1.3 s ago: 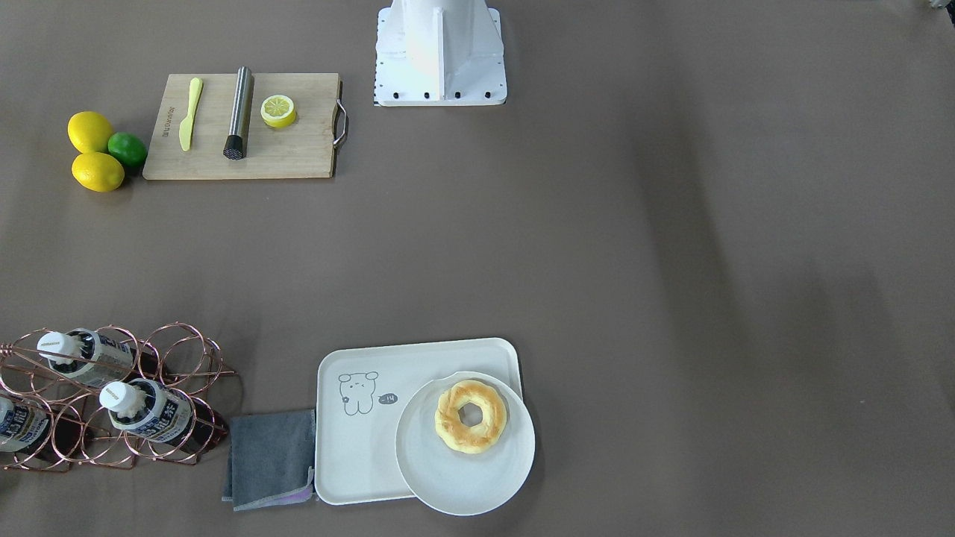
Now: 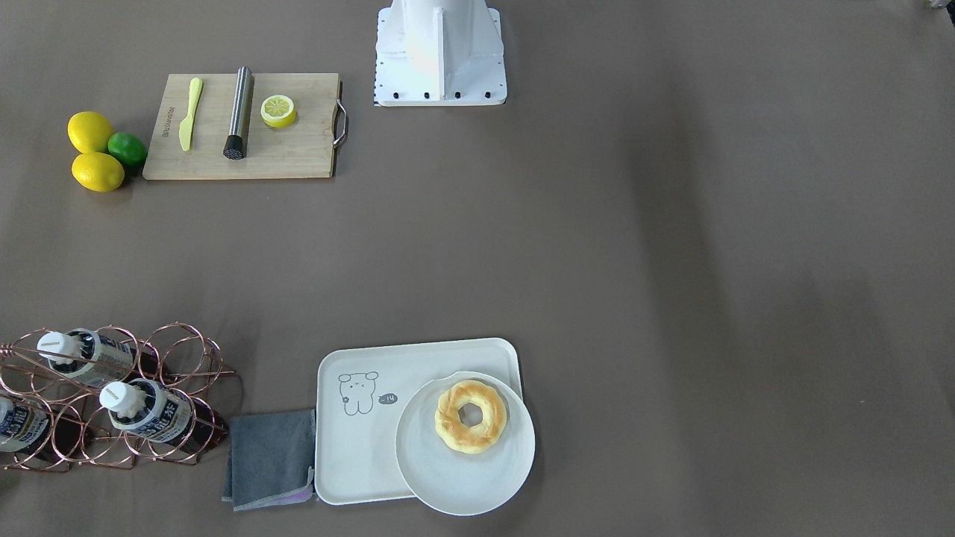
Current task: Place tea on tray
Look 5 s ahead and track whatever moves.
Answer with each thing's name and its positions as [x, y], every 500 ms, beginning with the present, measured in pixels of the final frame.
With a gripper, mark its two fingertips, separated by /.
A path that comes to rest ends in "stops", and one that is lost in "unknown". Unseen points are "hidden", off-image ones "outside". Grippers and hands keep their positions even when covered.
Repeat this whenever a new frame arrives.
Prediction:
robot's left gripper: outside outside outside outside outside [951, 227]/[891, 199] [937, 228]/[878, 200] stops
robot's right gripper: outside outside outside outside outside [89, 287]/[25, 287] [105, 322]/[38, 319] [96, 334]/[33, 333] [81, 340]/[36, 340] stops

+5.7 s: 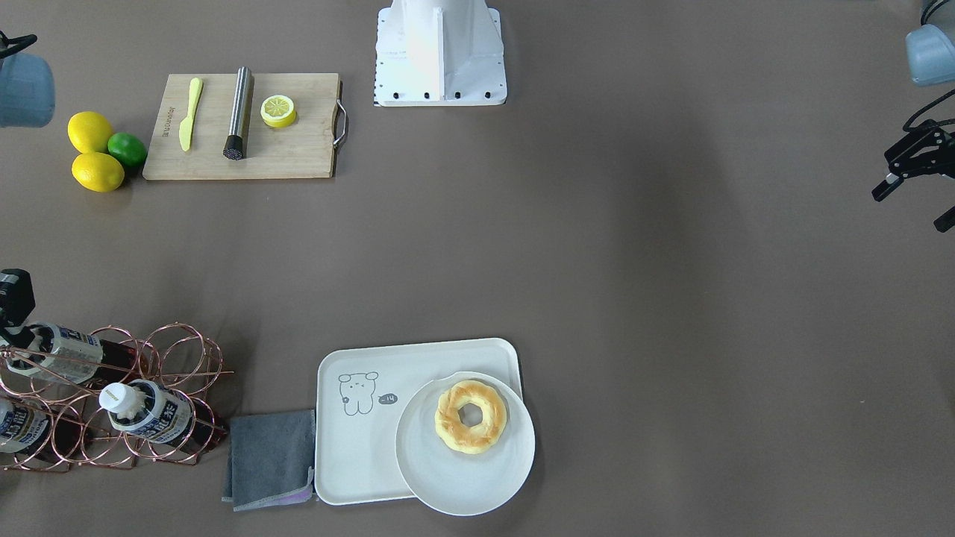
tea bottle with white cap: [69, 355] [158, 310] [248, 264] [338, 221] [424, 210] [438, 209] [452, 208] [459, 209] stops
robot's left gripper: [936, 227]/[878, 199] [935, 227]/[877, 199] [929, 227]/[871, 198] [922, 228]/[865, 200] [924, 230]/[866, 206] [924, 225]/[867, 203] [926, 225]/[869, 203] [927, 225]/[870, 203] [928, 225]/[871, 203] [926, 224]/[869, 202] [868, 217]/[810, 193]
robot's right gripper: [35, 343]/[9, 342] outside [42, 230]/[11, 229] [305, 187]/[278, 185] [420, 177]/[396, 174] [456, 166]/[434, 163] [463, 170]/[441, 168] [468, 175]/[446, 173] [475, 176]/[440, 172] [462, 181]/[395, 174] [324, 211]/[255, 204]

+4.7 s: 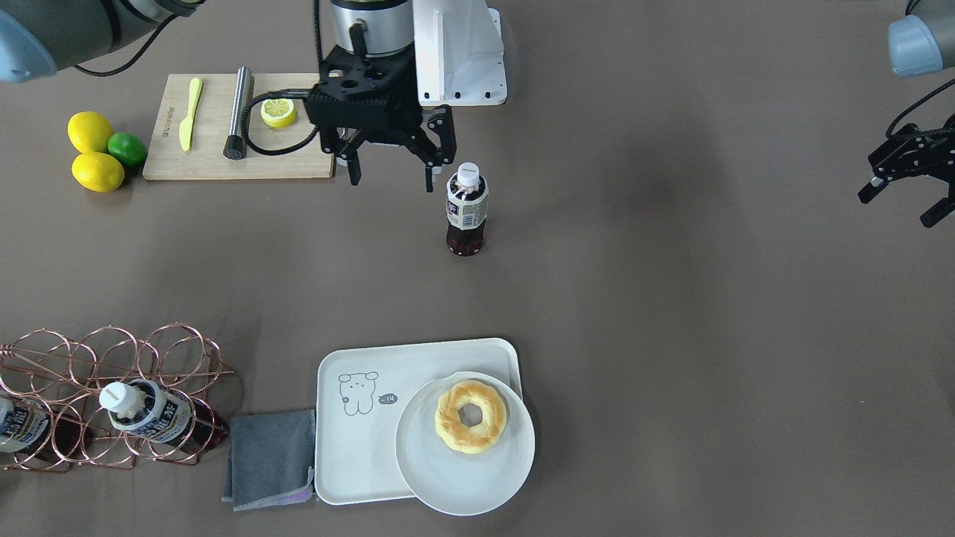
tea bottle with white cap: [466, 212] [466, 212] [466, 212] [466, 212] [466, 212] [466, 212] [466, 212] [466, 212] [466, 212] [445, 223] [403, 247]
robot's left gripper: [923, 223]/[864, 200] [821, 214]/[765, 190] [655, 200]/[596, 179] [537, 158]/[471, 145] [500, 164]/[436, 154] [503, 185]/[442, 180] [484, 175]/[430, 170] [486, 180]/[439, 177] [484, 182]/[442, 179] [477, 188]/[455, 186] [456, 192]/[433, 190]
robot's right gripper: [429, 187]/[361, 180] [279, 223]/[208, 217] [116, 239]/[50, 242] outside outside outside stops

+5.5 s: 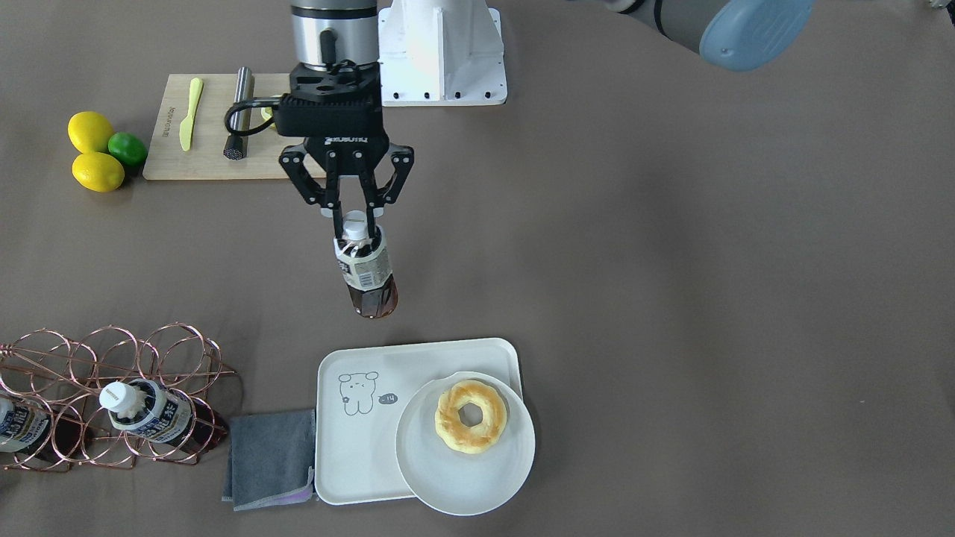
tea bottle with white cap: [366, 268] [348, 317] [331, 365] [325, 398] [342, 403] [347, 404] stops
robot's left gripper: [376, 235]/[349, 235] [305, 303]/[276, 304] [301, 365]/[273, 367] [324, 391]/[296, 392] [334, 390]/[307, 390] [331, 390]/[305, 389] [334, 393]/[289, 390] [412, 382]/[325, 371] [660, 334]/[577, 317] [913, 319]/[830, 293] outside/[921, 251]

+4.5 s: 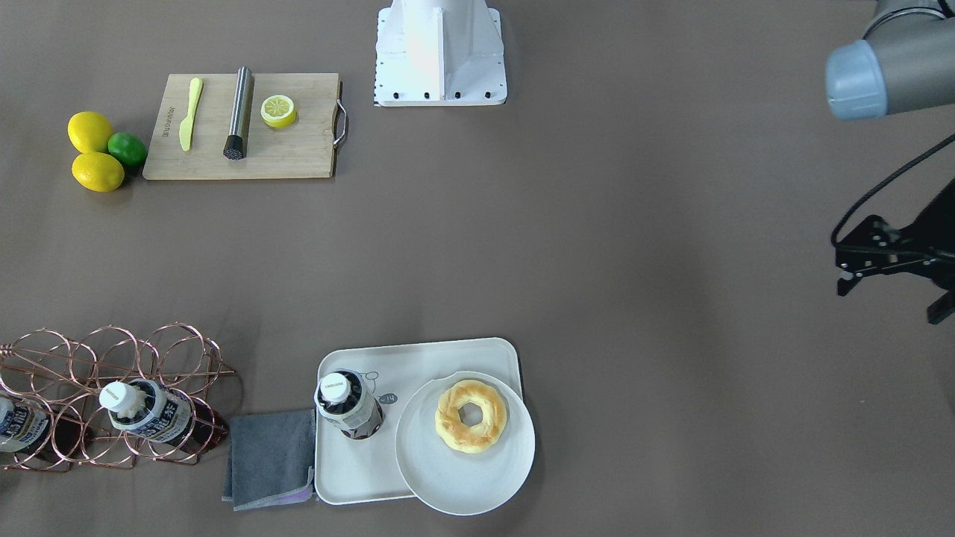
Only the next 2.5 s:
robot's left gripper: [921, 318]/[837, 292] outside/[923, 249] outside outside outside outside

